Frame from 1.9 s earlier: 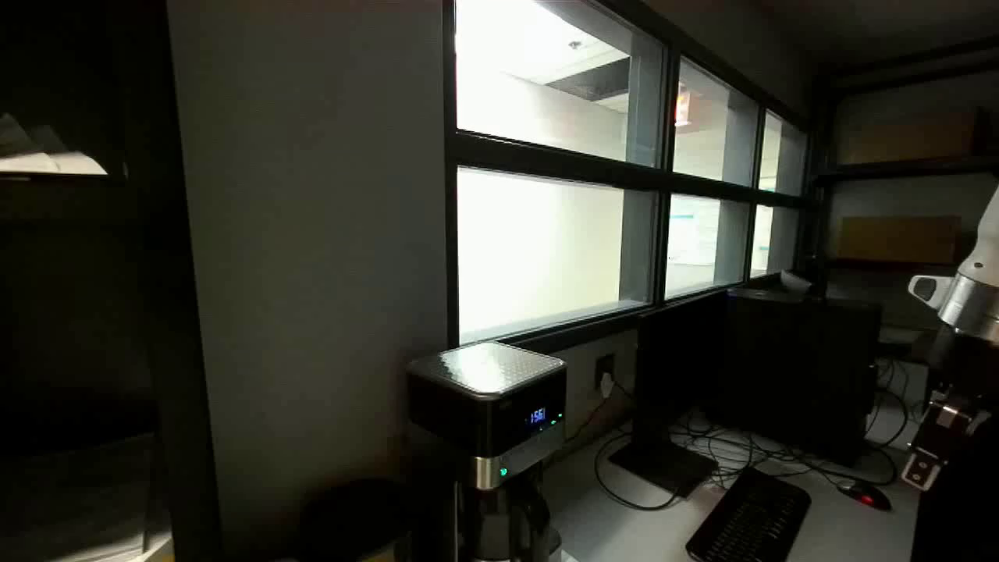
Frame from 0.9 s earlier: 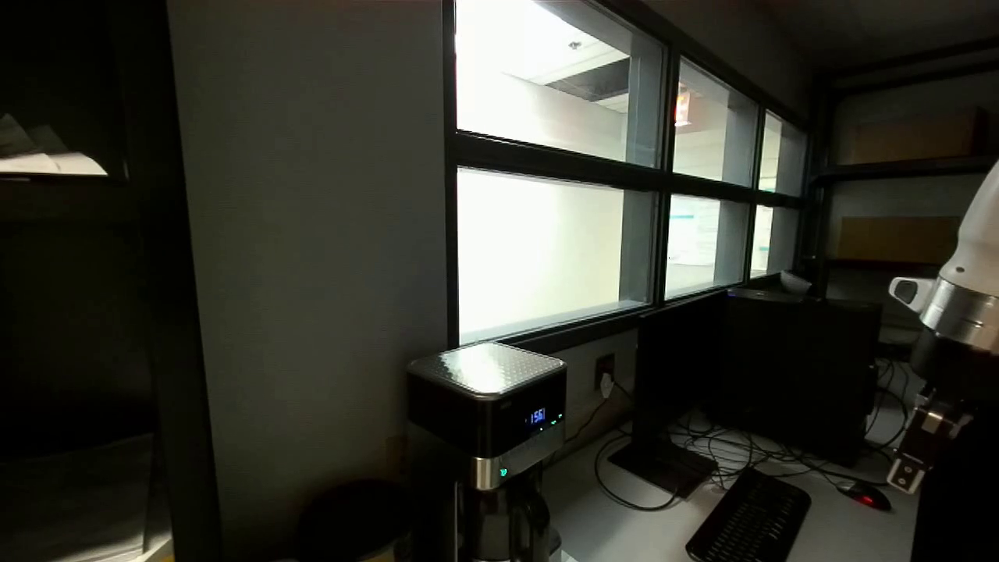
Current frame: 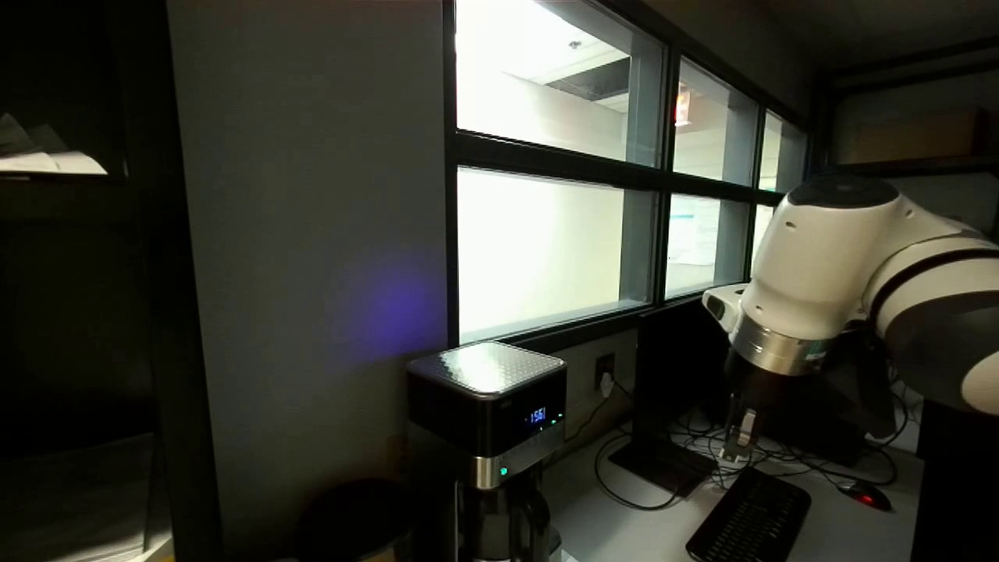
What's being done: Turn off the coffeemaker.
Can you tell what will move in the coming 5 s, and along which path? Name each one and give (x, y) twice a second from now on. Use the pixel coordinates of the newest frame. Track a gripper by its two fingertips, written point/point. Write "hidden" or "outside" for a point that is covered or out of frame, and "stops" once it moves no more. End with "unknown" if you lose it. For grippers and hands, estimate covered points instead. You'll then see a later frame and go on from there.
gripper: (730, 437)/(725, 460) (668, 446)/(667, 447) (634, 432)/(634, 432) (607, 432)/(606, 432) (593, 432)/(593, 432) (582, 435)/(582, 436) (570, 430)/(570, 431) (566, 433)/(566, 434) stops

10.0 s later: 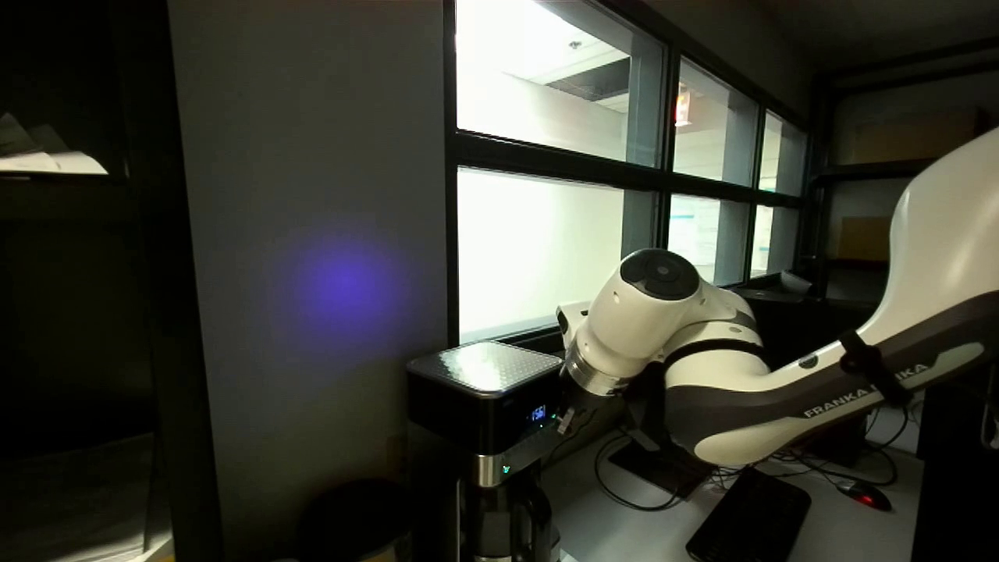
gripper: (559, 422)/(559, 423) (553, 458)/(553, 459) (557, 464)/(557, 464) (552, 467)/(552, 468) (544, 467)/(544, 467) (532, 470)/(532, 470) (522, 471)/(521, 472) (516, 473)/(515, 474) (512, 478)/(512, 479) stops

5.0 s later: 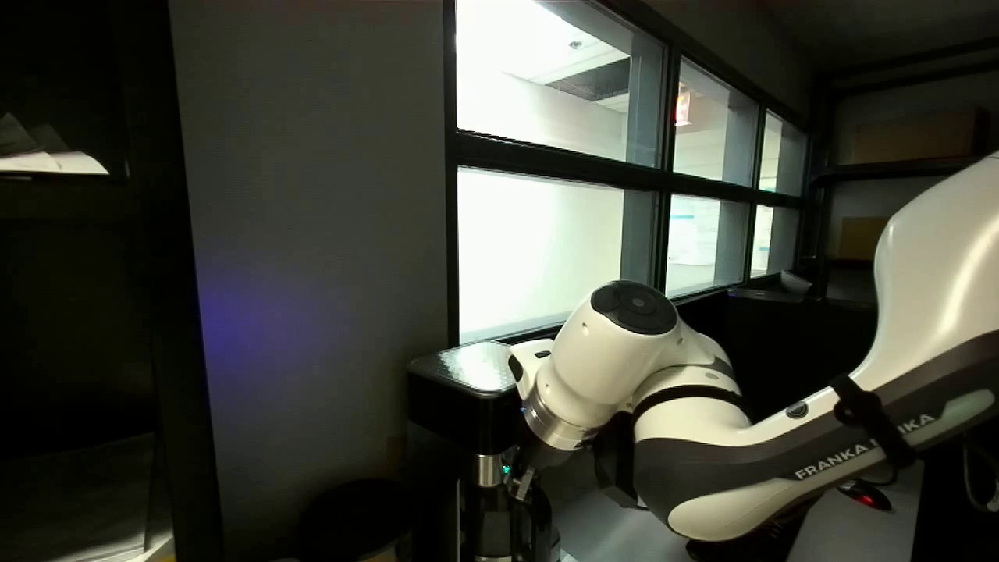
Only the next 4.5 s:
gripper: (509, 481)/(509, 481) (506, 482)/(506, 483) (506, 481)/(506, 482) (507, 479)/(507, 480) (507, 479)/(506, 479) (504, 471)/(504, 471) (501, 482)/(501, 483) (506, 504)/(505, 505) (533, 515)/(532, 516) (560, 534)/(560, 535)

